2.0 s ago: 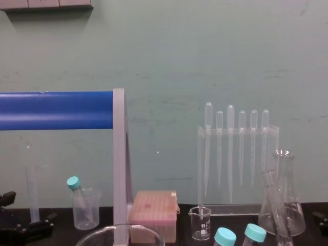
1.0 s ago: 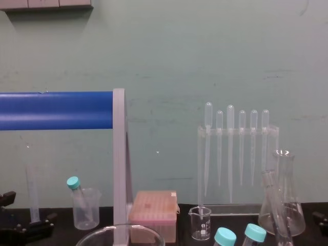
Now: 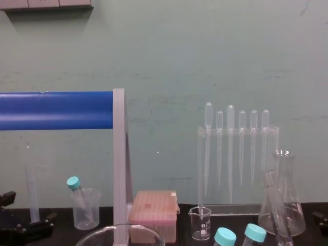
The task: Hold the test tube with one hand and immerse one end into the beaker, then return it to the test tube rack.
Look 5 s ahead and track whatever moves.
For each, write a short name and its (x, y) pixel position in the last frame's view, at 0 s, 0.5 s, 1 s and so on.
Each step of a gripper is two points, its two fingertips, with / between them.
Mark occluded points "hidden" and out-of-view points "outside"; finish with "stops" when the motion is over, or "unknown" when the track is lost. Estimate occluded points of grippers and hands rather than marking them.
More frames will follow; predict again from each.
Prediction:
right gripper: (314, 217)/(327, 201) (310, 175)/(327, 161) (294, 124)/(322, 111) (268, 152)/(296, 136) (256, 181)/(284, 163) (249, 191)/(279, 174) (244, 198)/(276, 181) (243, 201)/(277, 183) (244, 201)/(278, 185) (246, 199)/(275, 186) (252, 196)/(267, 188)

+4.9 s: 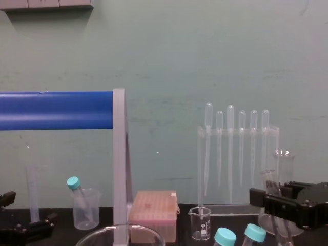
glass test tube: (282, 234) (284, 233) (284, 233) (282, 194) (269, 163) (252, 162) (249, 165) (249, 165) (249, 165) (247, 163) (234, 153)
right gripper: (251, 196)/(268, 188) (255, 195)/(264, 189) (255, 195)/(264, 189) (256, 147)/(265, 143) (247, 114)/(256, 111) (232, 114)/(241, 112) (229, 117)/(237, 115) (229, 117)/(237, 115) (229, 117)/(237, 115) (226, 115)/(235, 113) (214, 105)/(222, 103)

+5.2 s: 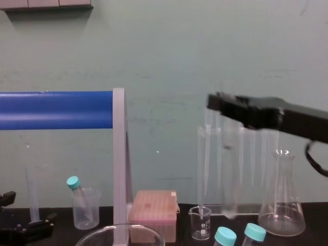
glass test tube: (229, 149) (158, 113) (119, 131) (111, 178) (111, 211) (111, 221) stops
right gripper: (209, 101)/(217, 99) (136, 57)/(145, 56) (93, 69)/(102, 68) (81, 120)/(90, 117) (78, 158)/(87, 153) (78, 168)/(86, 163) stops

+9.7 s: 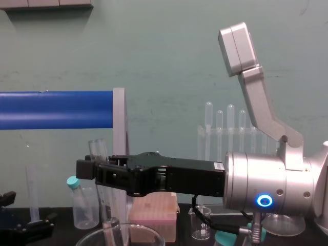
glass test tube: (111, 221) (111, 221) (110, 212) (129, 119) (205, 104) (280, 101) (300, 157) (294, 179) (291, 196) (288, 213) (287, 228)
right gripper: (77, 169)/(86, 163) (77, 169)/(86, 163) (76, 159)/(85, 154) (107, 59)/(116, 59) (185, 45)/(194, 46) (259, 42)/(268, 42) (277, 99)/(285, 98) (269, 125)/(277, 122) (264, 144)/(273, 141) (260, 163)/(269, 160) (260, 181)/(267, 177)

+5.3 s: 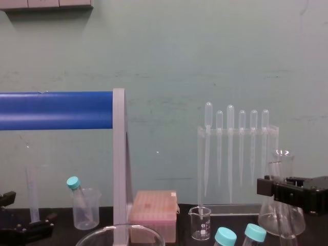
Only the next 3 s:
right gripper: (258, 186)/(266, 182) (257, 185)/(266, 180) (250, 187)/(270, 178) (251, 165)/(276, 155) (310, 113)/(327, 107) (301, 177)/(326, 166) (296, 216)/(324, 201)

